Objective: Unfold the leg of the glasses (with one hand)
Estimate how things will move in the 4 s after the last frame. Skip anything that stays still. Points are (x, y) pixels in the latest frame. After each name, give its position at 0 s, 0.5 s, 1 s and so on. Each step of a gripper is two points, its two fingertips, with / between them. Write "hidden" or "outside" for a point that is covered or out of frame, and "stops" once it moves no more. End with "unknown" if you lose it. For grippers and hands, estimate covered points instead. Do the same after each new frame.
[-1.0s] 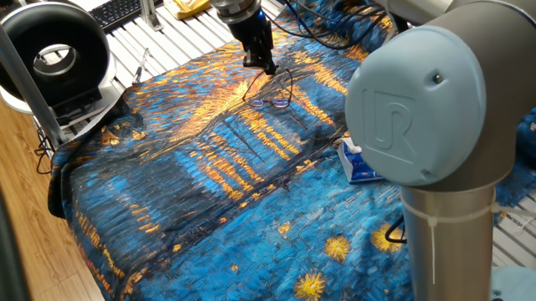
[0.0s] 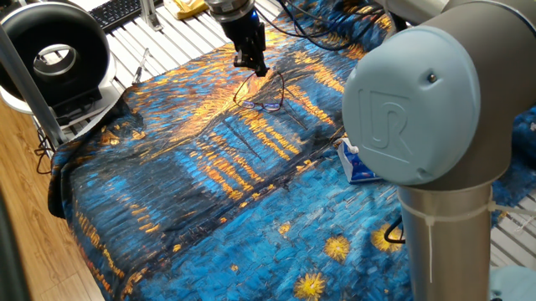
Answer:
gripper: (260, 76)/(262, 71) (254, 79)/(258, 72) (250, 83)/(255, 73) (250, 83)/(255, 72) (254, 75)/(257, 69) (261, 55)/(261, 55) (253, 44)/(254, 43) (251, 41)/(252, 41) (252, 47)/(252, 47)

